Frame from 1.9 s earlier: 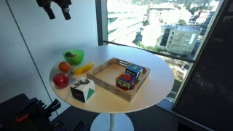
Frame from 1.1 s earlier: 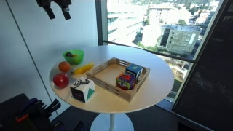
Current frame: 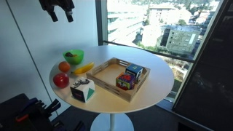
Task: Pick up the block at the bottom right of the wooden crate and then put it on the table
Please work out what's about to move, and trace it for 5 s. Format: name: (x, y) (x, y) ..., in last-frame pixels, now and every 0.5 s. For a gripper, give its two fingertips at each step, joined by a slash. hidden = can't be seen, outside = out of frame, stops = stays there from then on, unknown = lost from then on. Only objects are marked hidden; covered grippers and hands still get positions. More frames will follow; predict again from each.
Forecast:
gripper: (70, 22)/(56, 22) (79, 27)/(66, 26) (89, 35)/(77, 32) (95, 44)/(84, 39) (100, 47)/(88, 44) (101, 47)/(88, 43) (101, 48)/(88, 44) (108, 53)/(95, 49) (117, 60)/(104, 55) (123, 66)/(109, 62) (128, 71)/(114, 67)

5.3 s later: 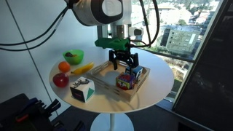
multicolored soft block: (126, 82) (126, 82) (126, 82) (126, 82) (126, 82) (126, 82) (125, 80) (119, 70) (111, 61) (105, 56) (102, 54)
gripper: (131, 74)/(116, 70) (132, 77)/(118, 72) (132, 77)/(117, 72) (132, 79)/(118, 74) (132, 82)/(118, 77) (130, 83)/(120, 79) (128, 79)/(121, 76) (123, 68)/(116, 66) (113, 58)/(107, 56) (105, 53)/(100, 52) (103, 52)/(99, 51)

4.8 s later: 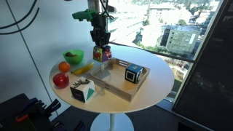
multicolored soft block: (102, 54) (102, 54) (102, 54) (101, 52) (100, 50) (100, 51) (101, 52) (101, 54) (100, 55) (99, 59) (99, 61)

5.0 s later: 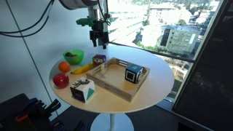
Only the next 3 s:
gripper: (104, 49)/(96, 47) (103, 42)/(94, 41) (101, 35)/(92, 34) (97, 27)/(86, 27) (90, 21)/(79, 21) (86, 16)/(74, 17) (84, 16)/(72, 16)

